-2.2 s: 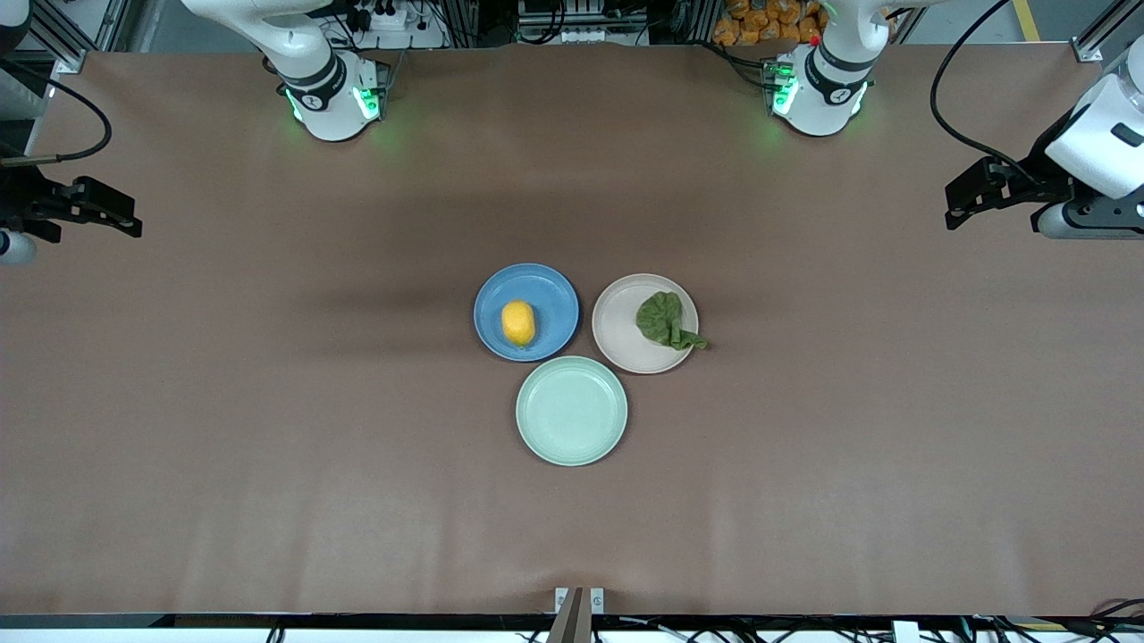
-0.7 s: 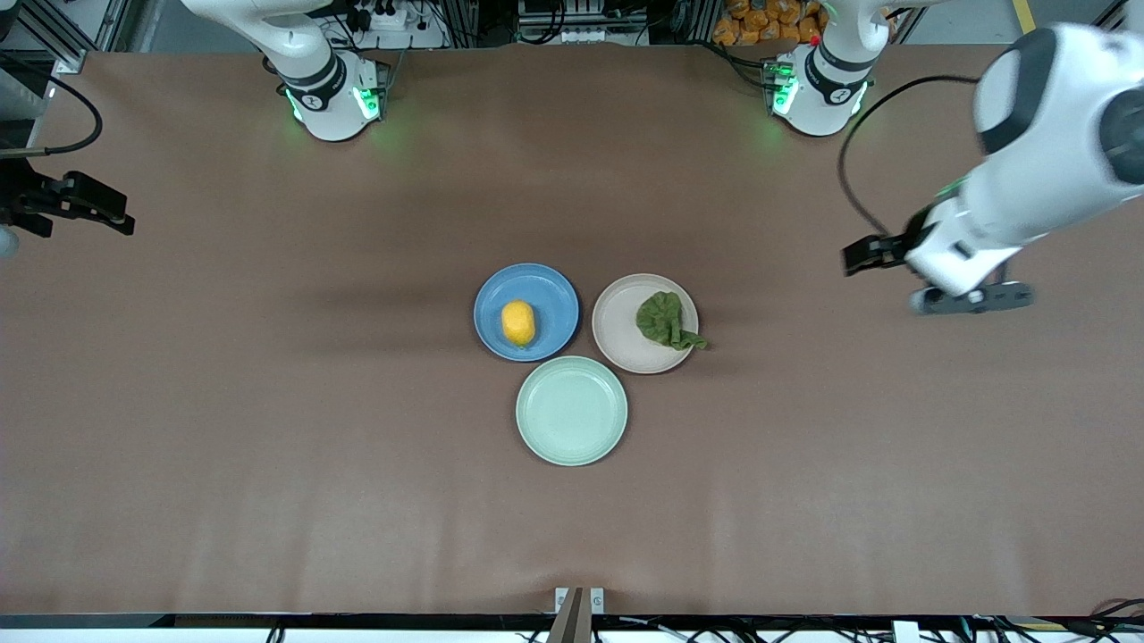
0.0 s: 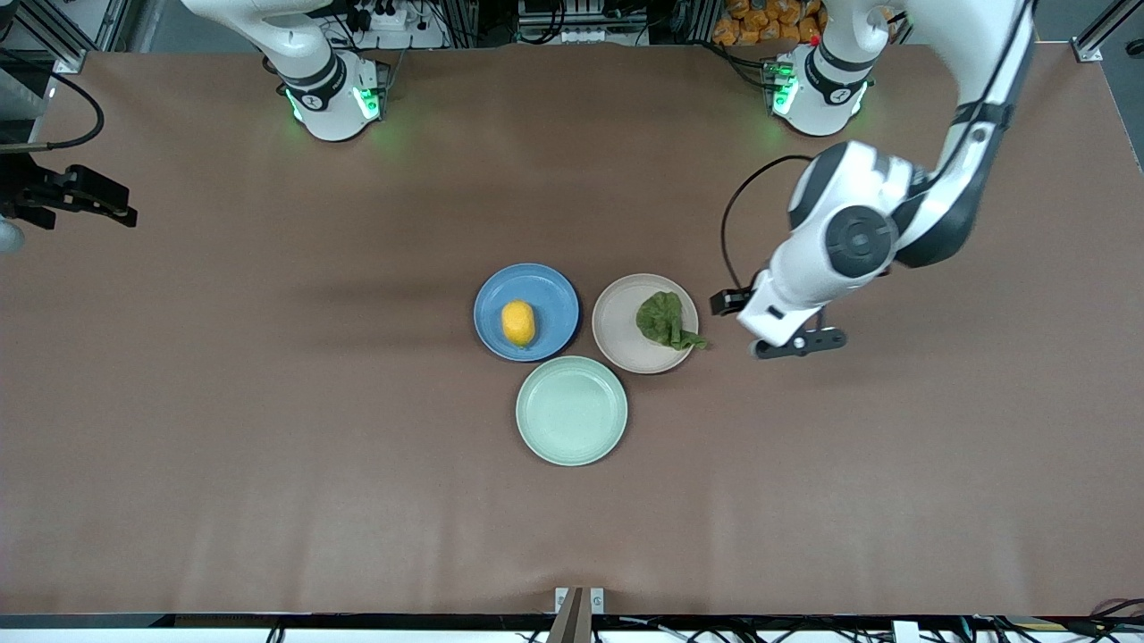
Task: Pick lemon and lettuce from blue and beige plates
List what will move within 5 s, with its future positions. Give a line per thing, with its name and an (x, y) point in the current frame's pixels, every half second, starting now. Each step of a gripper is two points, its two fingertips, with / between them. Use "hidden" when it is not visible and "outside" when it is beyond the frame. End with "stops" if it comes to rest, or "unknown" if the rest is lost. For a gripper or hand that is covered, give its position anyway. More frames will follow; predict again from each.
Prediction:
yellow lemon: (518, 323) (518, 323) (518, 323) (518, 323) (518, 323) (518, 323) (518, 323) (518, 323) (517, 324) (488, 329) (416, 334)
green lettuce leaf: (667, 321) (667, 321) (667, 321) hidden hidden hidden hidden (840, 382) (891, 384) (890, 379) (875, 377)
robot's left gripper: (724, 310)/(776, 302) (678, 319)/(727, 310) (652, 327)/(697, 316) (652, 326)/(690, 317) (663, 324)/(677, 321) (673, 343)/(674, 343) (742, 362)/(743, 362) (851, 382)/(852, 381) (913, 381)/(914, 381) (895, 375)/(896, 375) (878, 373)/(879, 373)
robot's right gripper: (58, 222)/(133, 220) (71, 223)/(145, 220) (157, 254)/(226, 243) (278, 310)/(337, 302) (377, 335)/(431, 333) (442, 339)/(491, 343) (475, 333)/(521, 338) (491, 327)/(535, 333) (505, 325)/(534, 328) (485, 328)/(515, 332) (401, 338)/(433, 338)

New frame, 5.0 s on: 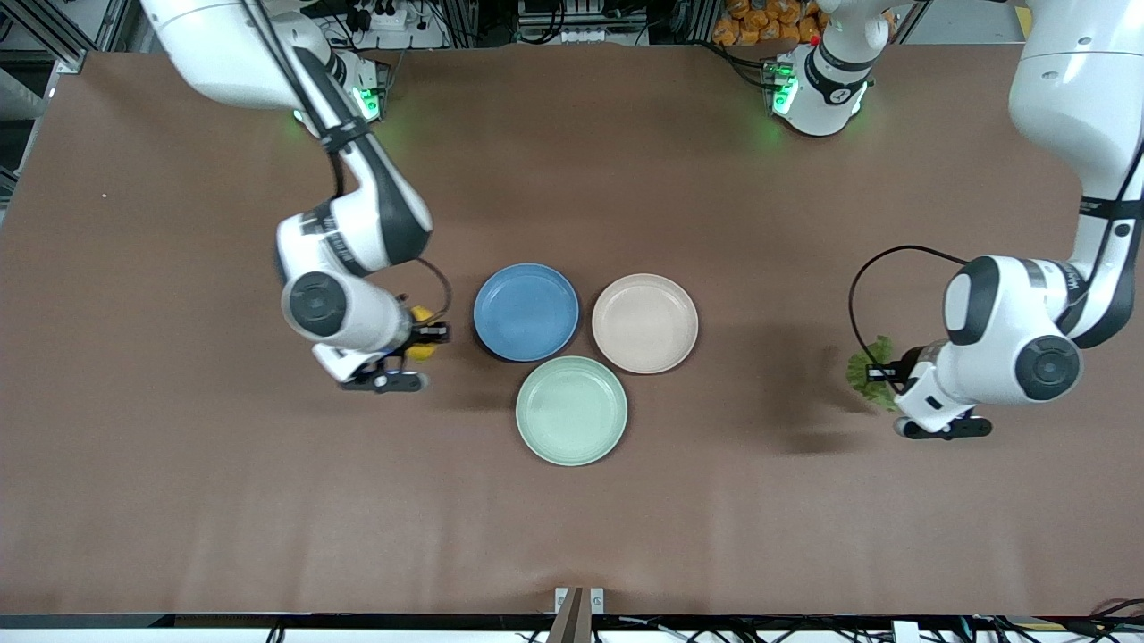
yellow lemon: (418, 334) (324, 352) (302, 358) (305, 363) stops
green lettuce leaf: (876, 377) (846, 384) stops
robot's left gripper: (879, 373)/(880, 373) (858, 375)/(876, 374) (898, 374)/(957, 369) (952, 339)/(1024, 332) (966, 287)/(1041, 280) (973, 272)/(1050, 266) (962, 252)/(1037, 251) (956, 247)/(1030, 246) (960, 247)/(1034, 247) (971, 248)/(1047, 248) (976, 245)/(1054, 245)
robot's right gripper: (402, 338)/(435, 338) (300, 359)/(333, 355) (289, 365)/(319, 360) (295, 372)/(325, 367) (279, 379)/(326, 370) (246, 388)/(300, 377) (201, 340)/(261, 331) (164, 266)/(227, 259) (117, 238)/(186, 233) (77, 230)/(148, 228) (61, 230)/(132, 230)

